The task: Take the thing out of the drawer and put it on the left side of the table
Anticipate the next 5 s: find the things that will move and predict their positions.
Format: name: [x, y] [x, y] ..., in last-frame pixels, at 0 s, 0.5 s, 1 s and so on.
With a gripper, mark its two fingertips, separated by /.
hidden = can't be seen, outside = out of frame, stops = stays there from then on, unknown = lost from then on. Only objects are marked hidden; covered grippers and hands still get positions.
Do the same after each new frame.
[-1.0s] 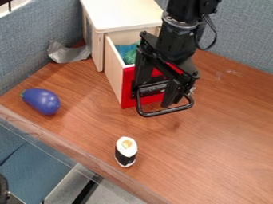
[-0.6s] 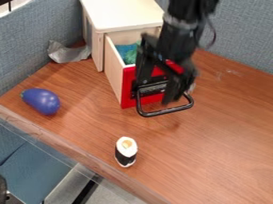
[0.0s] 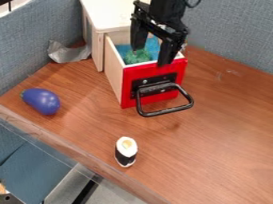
green toy broccoli: [137, 55] [137, 55] [137, 55] [138, 56] [140, 61] [144, 59] [140, 41] [114, 54] [83, 92] [77, 112] [80, 118]
black robot gripper: [136, 49]/[163, 64] [138, 42]/[163, 57] [130, 32]/[154, 45] [133, 42]/[154, 54] [137, 52]/[151, 60] [142, 52]/[153, 58] [137, 32]/[150, 39] [109, 41]/[123, 50] [77, 79]/[91, 89] [71, 100]/[86, 111] [72, 104]/[90, 118]

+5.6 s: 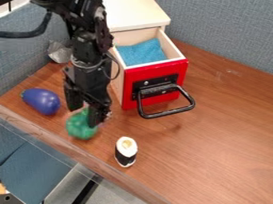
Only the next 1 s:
black robot gripper: [74, 109]/[95, 126] [74, 84]/[98, 102] [74, 69]/[100, 88]

